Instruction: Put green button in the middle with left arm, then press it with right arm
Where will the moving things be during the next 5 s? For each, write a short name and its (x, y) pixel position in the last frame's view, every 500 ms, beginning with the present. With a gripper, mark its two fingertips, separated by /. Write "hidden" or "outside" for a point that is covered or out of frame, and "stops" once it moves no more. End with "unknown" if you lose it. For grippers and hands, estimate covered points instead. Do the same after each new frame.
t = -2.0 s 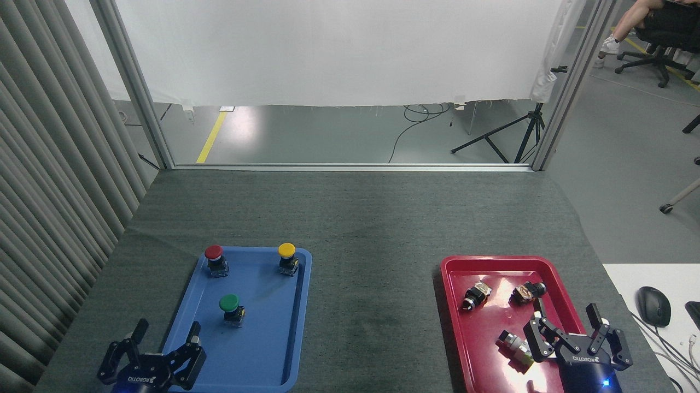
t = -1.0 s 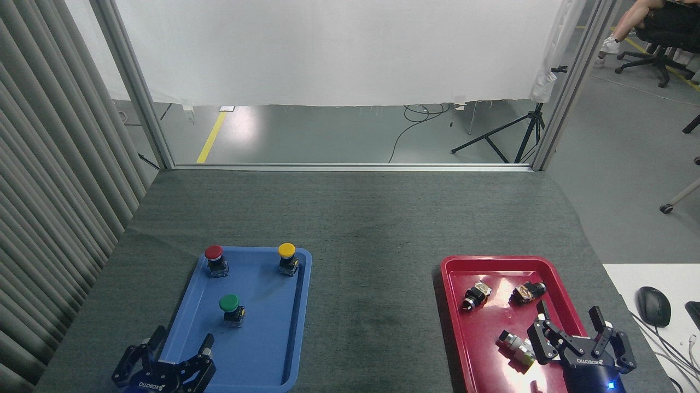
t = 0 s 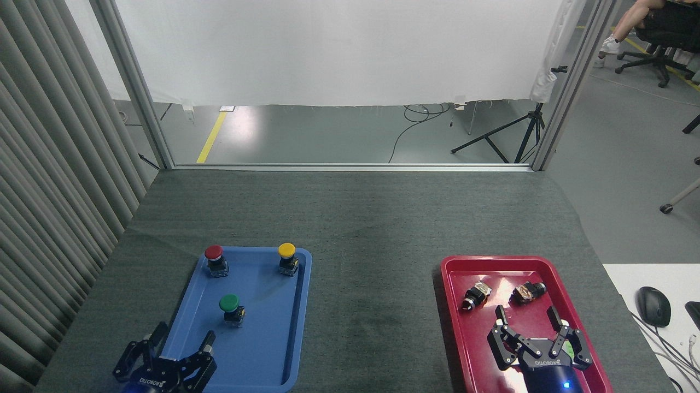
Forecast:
robot's left gripper: (166, 321)/(209, 328) (168, 313)/(211, 319) (175, 312)/(217, 318) (174, 308)/(217, 315) (174, 309)/(217, 317) (171, 305)/(214, 312) (169, 305)/(211, 312) (178, 320)/(221, 326) (202, 305)/(242, 312) (219, 300)/(246, 306) (234, 300)/(239, 301)
robot's right gripper: (549, 309)/(501, 309) (540, 307)/(492, 309) (539, 308)/(490, 309) (543, 309)/(494, 308) (534, 308)/(485, 307) (531, 308)/(482, 308) (530, 307)/(480, 309) (522, 310)/(472, 310) stops

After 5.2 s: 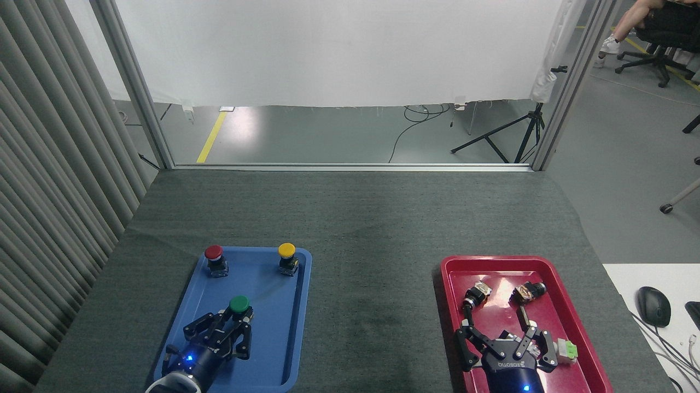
green push button: (242, 311) (329, 299) (363, 304) (379, 319) (385, 326) stops
robot's left gripper: (242, 302)/(243, 302) (338, 289)/(339, 290) (366, 295)/(367, 296) (359, 295)/(391, 318) (353, 290)/(387, 316) (223, 299)/(265, 310) (150, 310)/(198, 313) (146, 311)/(193, 313) (143, 312)/(190, 313) (136, 316)/(182, 314) (132, 320)/(178, 317)
robot's right gripper: (517, 308)/(469, 307) (516, 307)/(469, 307) (510, 306)/(466, 306) (508, 307)/(464, 307) (499, 308)/(456, 308) (427, 300)/(412, 302) (386, 313)/(386, 313) (390, 322)/(390, 322) (421, 294)/(394, 297) (537, 315)/(487, 308) (557, 320)/(506, 315)

